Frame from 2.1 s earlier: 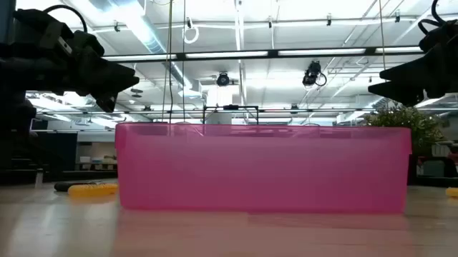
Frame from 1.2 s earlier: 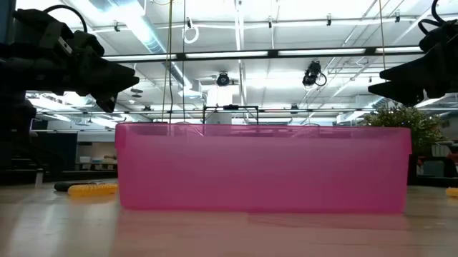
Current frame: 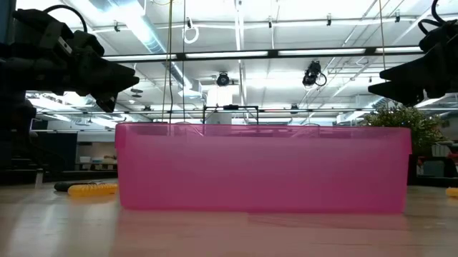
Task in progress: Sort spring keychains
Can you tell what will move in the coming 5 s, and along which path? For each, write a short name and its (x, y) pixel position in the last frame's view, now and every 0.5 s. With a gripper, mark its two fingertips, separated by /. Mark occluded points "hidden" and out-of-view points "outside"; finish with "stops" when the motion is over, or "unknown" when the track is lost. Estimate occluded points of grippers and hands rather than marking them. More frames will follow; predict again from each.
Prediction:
robot's right gripper: (376, 78)/(367, 91) (376, 78)/(367, 91) (376, 78)/(367, 91) (376, 78)/(367, 91) (376, 78)/(367, 91) (376, 78)/(367, 91) (376, 78)/(367, 91) (376, 78)/(367, 91) (375, 66)/(367, 80) outside/(387, 18) outside

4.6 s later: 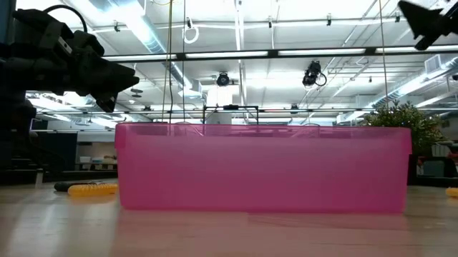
robot's right gripper: outside/(397, 7) outside outside outside outside outside outside outside outside outside outside

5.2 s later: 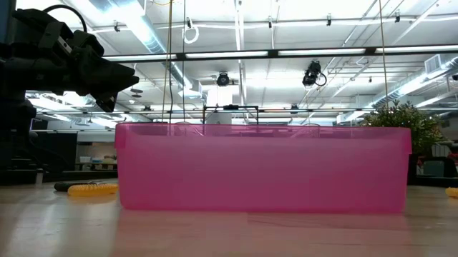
robot's right gripper: outside outside/(454, 9) outside outside outside outside outside outside outside outside (377, 66)/(377, 66)

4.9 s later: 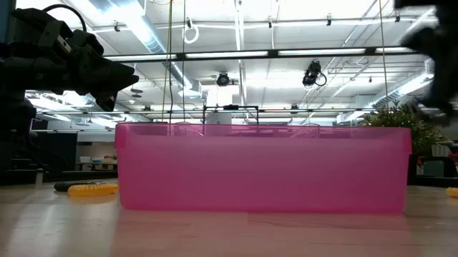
black spring keychain: (428, 114) (315, 32) (302, 33) (304, 37) (305, 42) (306, 48) (306, 52) (305, 54) (303, 56) hidden hidden
robot's right gripper: (413, 93)/(413, 93) (303, 10)/(303, 10) (303, 24)/(303, 24) (303, 24)/(303, 24) (303, 19)/(303, 31) (301, 18)/(302, 41) (300, 42)/(302, 61) (298, 14)/(296, 36) (297, 28)/(294, 49) (297, 31)/(294, 51) (304, 55)/(302, 74)

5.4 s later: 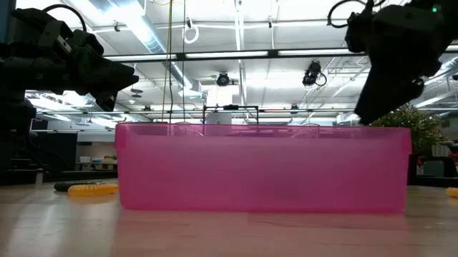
orange spring keychain: (454, 192) (454, 192) (452, 192) (450, 192) (442, 184) (402, 132) (318, 33) (293, 51) (278, 65) stops
robot's right gripper: (353, 106)/(359, 114) (451, 138)/outside outside outside outside (377, 120)/(377, 120) (313, 18)/(313, 18) (291, 50)/(291, 50) (280, 70)/(280, 70) stops

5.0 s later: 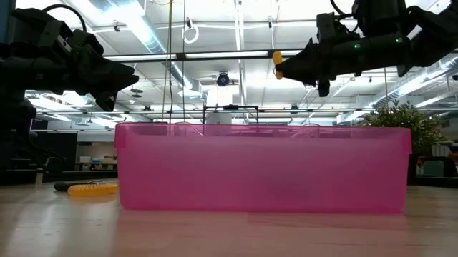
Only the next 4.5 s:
robot's right gripper: (278, 68)/(279, 72) (276, 60)/(281, 78) (277, 60)/(282, 77) (294, 75)/(299, 89) (332, 98)/(348, 108) (359, 125)/(378, 128) (361, 166)/(379, 163) (370, 186)/(389, 182) (368, 186)/(381, 183) (347, 173)/(360, 172)

